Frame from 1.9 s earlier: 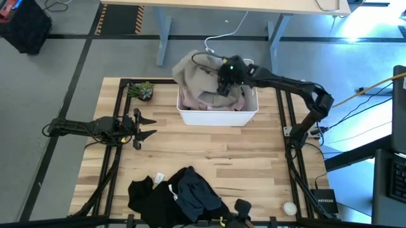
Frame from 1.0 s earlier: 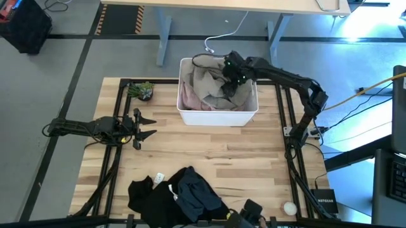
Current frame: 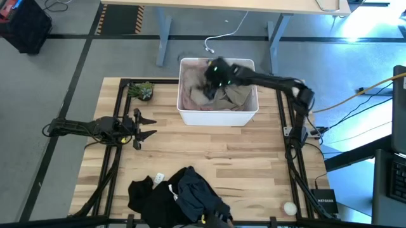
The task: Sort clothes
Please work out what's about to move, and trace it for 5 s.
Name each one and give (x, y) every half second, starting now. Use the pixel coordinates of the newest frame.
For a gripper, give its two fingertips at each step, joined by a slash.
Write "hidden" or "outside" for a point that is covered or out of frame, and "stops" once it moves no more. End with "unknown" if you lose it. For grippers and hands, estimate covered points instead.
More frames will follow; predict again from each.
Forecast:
black garment: (173, 201) (173, 201) (173, 201) (173, 201) (169, 201) (164, 200) (160, 199) (163, 172) (190, 119) (214, 96) (214, 115)
navy drawstring shorts: (195, 194) (195, 194) (195, 194) (195, 194) (193, 193) (189, 190) (186, 188) (191, 169) (218, 101) (253, 61) (238, 92)
robot's right gripper: (203, 88)/(207, 81) (205, 82)/(209, 74) (208, 119)/(206, 109) (209, 183)/(205, 173) (199, 190)/(197, 180) (198, 183)/(198, 181) (193, 176)/(193, 176) (185, 146)/(185, 145) (215, 70)/(215, 70) (235, 35)/(235, 34) (224, 71)/(227, 67)

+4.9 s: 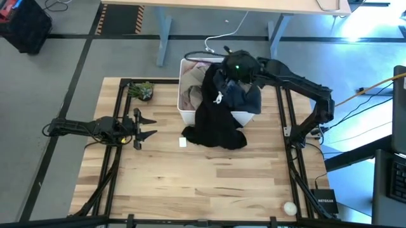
black garment: (214, 115) (214, 113) (214, 113) (214, 113) (213, 112) (216, 110) (222, 106) (224, 97) (224, 85) (225, 80) (225, 80)
robot's right gripper: (221, 71)/(224, 68) (245, 88)/(249, 79) (255, 133)/(257, 123) (239, 139)/(241, 130) (233, 136)/(235, 127) (220, 138)/(220, 135) (221, 106)/(221, 105) (241, 40)/(241, 39) (225, 57)/(227, 53) (246, 61)/(251, 50) (261, 91)/(262, 86)

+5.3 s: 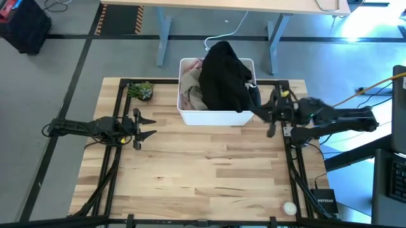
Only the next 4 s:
robot's right gripper: (249, 110)/(250, 109) (242, 132)/(242, 132) (248, 124)/(248, 124) stops

